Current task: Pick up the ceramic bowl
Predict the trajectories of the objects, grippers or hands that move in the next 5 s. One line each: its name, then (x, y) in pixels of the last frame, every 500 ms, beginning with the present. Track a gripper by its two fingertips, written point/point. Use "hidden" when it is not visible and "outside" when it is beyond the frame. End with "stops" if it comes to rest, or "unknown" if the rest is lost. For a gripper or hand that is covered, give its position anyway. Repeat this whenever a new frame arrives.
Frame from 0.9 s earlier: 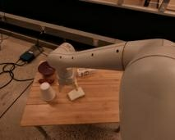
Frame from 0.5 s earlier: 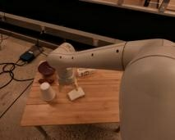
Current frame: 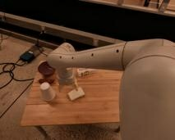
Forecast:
robot's right gripper: (61, 93)/(78, 91) (61, 93)/(78, 91) (61, 93)/(78, 91) (61, 93)/(78, 91) (60, 91)/(76, 88) (57, 83)/(71, 79) (56, 74)/(70, 71) (52, 72)/(66, 70) (50, 72)/(63, 70) (51, 72)/(63, 70) (52, 73)/(59, 72)

